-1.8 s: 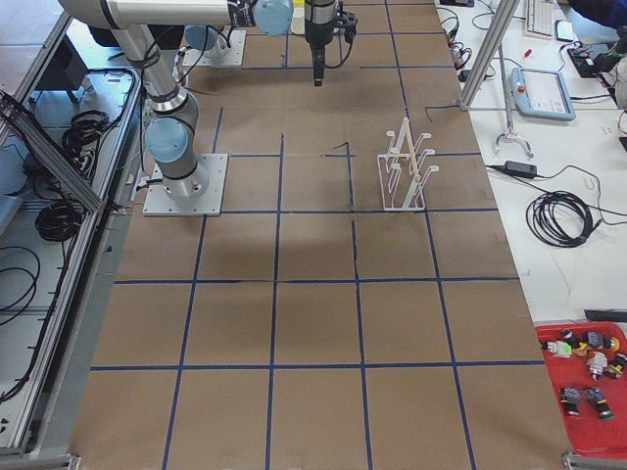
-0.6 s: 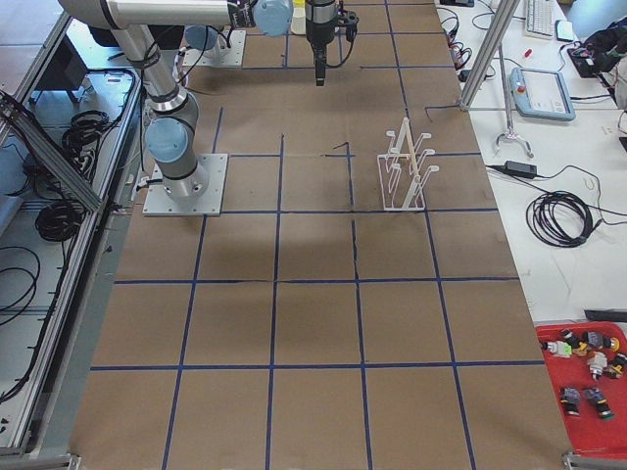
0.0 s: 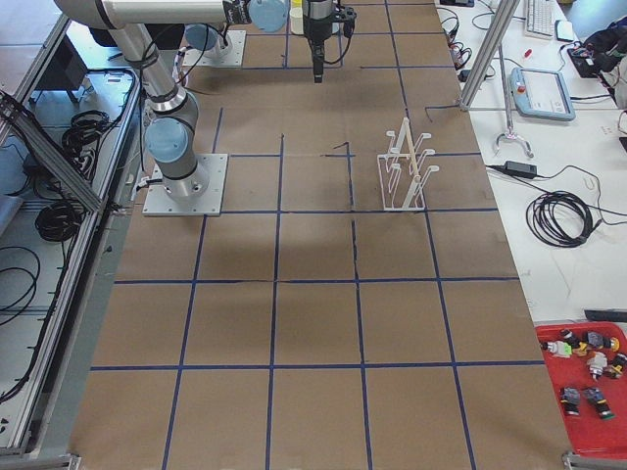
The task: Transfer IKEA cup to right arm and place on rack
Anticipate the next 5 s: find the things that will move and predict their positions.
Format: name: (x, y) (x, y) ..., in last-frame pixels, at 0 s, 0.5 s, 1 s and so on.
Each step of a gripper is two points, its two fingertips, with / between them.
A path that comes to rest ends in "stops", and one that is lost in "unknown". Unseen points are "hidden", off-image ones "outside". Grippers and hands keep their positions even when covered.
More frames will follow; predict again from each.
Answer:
robot's left gripper: outside outside outside outside outside/(343, 7) (337, 10)/(337, 20) (330, 15)/(330, 25) (327, 15)/(328, 25) (329, 17)/(329, 24) (332, 19)/(332, 19) (340, 3)/(340, 4)
robot's right gripper: (318, 62)/(318, 82) (319, 62)/(318, 82) (318, 63)/(317, 83) (319, 64)/(318, 84) (325, 58)/(325, 79) (337, 57)/(332, 80) (347, 58)/(340, 83) (350, 37)/(341, 65) (353, 21)/(344, 51) (349, 11)/(340, 41) (346, 8)/(338, 38)

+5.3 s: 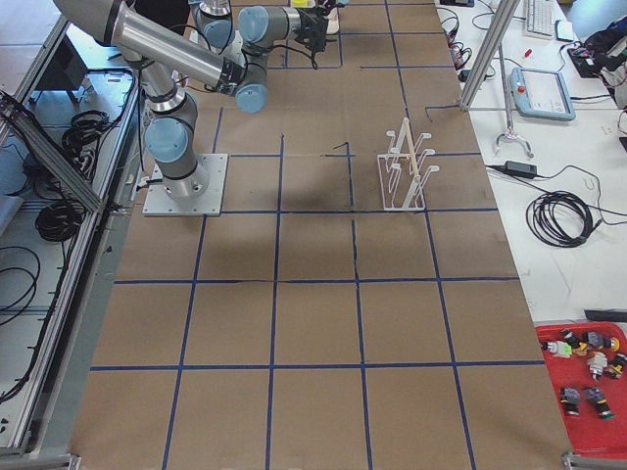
light blue cup: hidden hidden hidden hidden (376, 15) (369, 18) (366, 20) (364, 22) stops
robot's left gripper: outside outside outside outside (375, 10)/(375, 10) (357, 21)/(356, 21) (354, 23)/(353, 23) stops
robot's right gripper: (343, 8)/(335, 37) (344, 8)/(334, 36) (345, 9)/(335, 37) (346, 11)/(336, 39) (348, 17)/(337, 43) (352, 27)/(338, 51) (352, 28)/(338, 52) (357, 24)/(343, 48) (365, 22)/(350, 45) (371, 21)/(356, 44) (375, 20)/(360, 43)

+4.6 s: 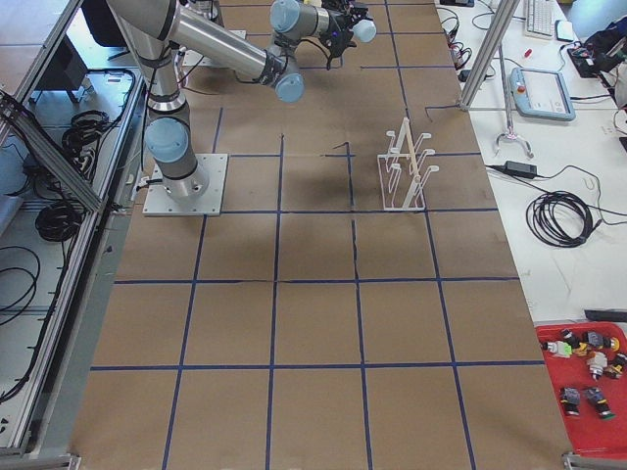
light blue cup: (363, 26) (364, 27) (364, 27) (364, 27) (364, 27) (365, 27) (373, 32) (394, 44) (415, 56) (425, 74) (432, 95)
robot's left gripper: (352, 25)/(351, 25) (352, 24)/(351, 24) (352, 24)/(351, 24) (352, 24)/(351, 24) (355, 22)/(350, 23) (362, 16)/(341, 21) (370, 5)/(350, 10) outside outside outside outside
robot's right gripper: (372, 21)/(356, 44) (375, 20)/(360, 43) (373, 19)/(359, 42) (373, 21)/(361, 40) (372, 22)/(362, 38) (372, 21)/(362, 38) (379, 19)/(369, 37) (404, 31)/(398, 53) (426, 53)/(425, 73) (444, 79)/(447, 94) (453, 97)/(458, 111)

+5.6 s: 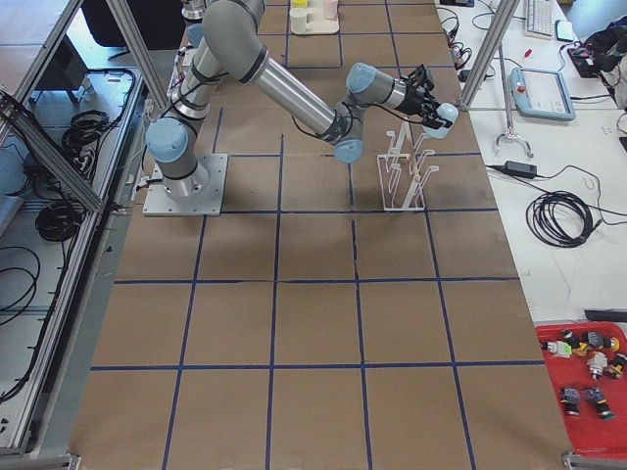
light blue cup: (441, 120) (432, 133) (424, 146) stops
robot's left gripper: outside outside outside outside outside/(294, 6) (296, 9)/(295, 19) (297, 13)/(296, 23) (298, 17)/(297, 26) (299, 21)/(298, 24) (306, 11)/(306, 12) outside
robot's right gripper: (446, 111)/(450, 125) (439, 117)/(443, 131) (436, 113)/(441, 131) (439, 98)/(445, 118) (432, 51)/(435, 76) (403, 25)/(400, 56) (379, 13)/(370, 43) (367, 17)/(357, 43) stops

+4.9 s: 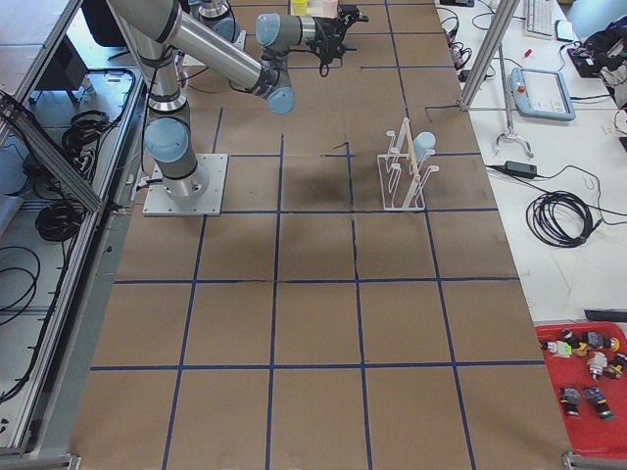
white cup: hidden hidden hidden hidden hidden (380, 4) (362, 16) (352, 23) stops
robot's left gripper: outside outside outside outside outside (369, 4)/(369, 4) (352, 18)/(352, 18) (342, 24)/(341, 24) stops
robot's right gripper: (368, 22)/(357, 47) (368, 21)/(357, 47) (368, 22)/(357, 47) (367, 21)/(356, 46) (360, 25)/(348, 50) (353, 28)/(340, 52) (354, 26)/(340, 49) (353, 24)/(338, 45) (355, 21)/(340, 42) stops

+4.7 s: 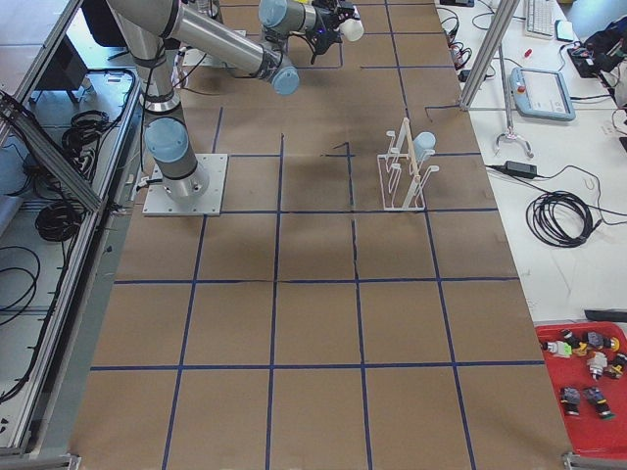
white cup: (351, 25) (351, 26) (351, 26) (352, 26) (352, 26) (357, 31) (363, 36) (371, 43) (389, 57) (407, 71) (420, 81)
robot's left gripper: (341, 23)/(340, 23) (341, 23)/(340, 23) (341, 23)/(340, 23) (341, 22)/(341, 23) (342, 21)/(341, 21) (350, 17)/(332, 19) (356, 9)/(335, 11) outside outside outside/(374, 3) outside/(370, 4)
robot's right gripper: (358, 20)/(342, 40) (360, 19)/(344, 39) (362, 19)/(346, 39) (362, 19)/(347, 38) (361, 21)/(349, 36) (361, 20)/(349, 36) (364, 21)/(352, 37) (379, 33)/(370, 52) (388, 38)/(382, 60) (402, 50)/(400, 72) (427, 74)/(430, 93)

